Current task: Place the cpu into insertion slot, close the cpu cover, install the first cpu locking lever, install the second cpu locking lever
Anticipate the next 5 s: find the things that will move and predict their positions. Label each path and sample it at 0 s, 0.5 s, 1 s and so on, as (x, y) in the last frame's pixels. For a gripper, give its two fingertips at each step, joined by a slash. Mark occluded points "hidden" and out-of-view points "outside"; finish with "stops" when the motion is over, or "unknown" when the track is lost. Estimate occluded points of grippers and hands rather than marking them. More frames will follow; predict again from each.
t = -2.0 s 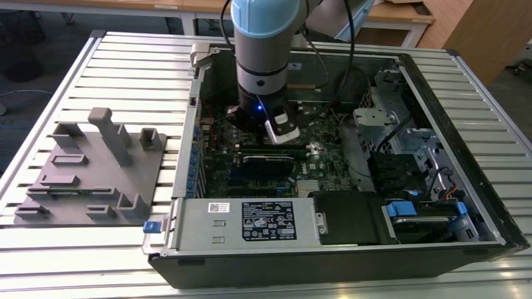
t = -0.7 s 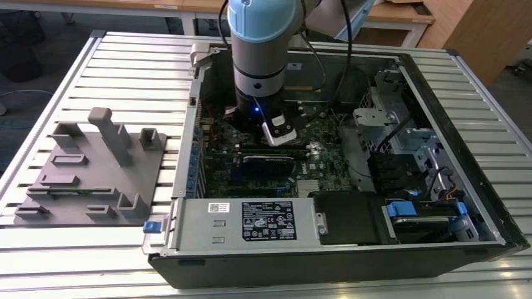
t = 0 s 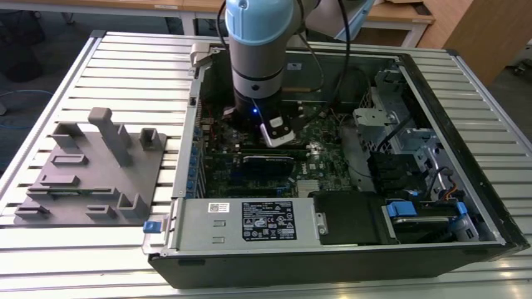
gripper: (259, 145)/(258, 145) (258, 146)/(258, 146) (258, 146)/(257, 146) (258, 147)/(258, 147) (258, 147)/(258, 147) (258, 146)/(258, 146) (258, 144)/(258, 144) (258, 140)/(258, 140) (258, 138)/(258, 138) (258, 135)/(258, 135) (261, 134)/(261, 134)

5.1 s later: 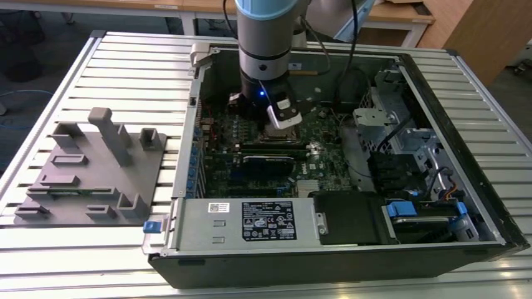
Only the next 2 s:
gripper: (263, 134)/(262, 134) (268, 133)/(268, 133) (270, 132)/(270, 132) (273, 132)/(273, 132) (277, 132)/(277, 132)

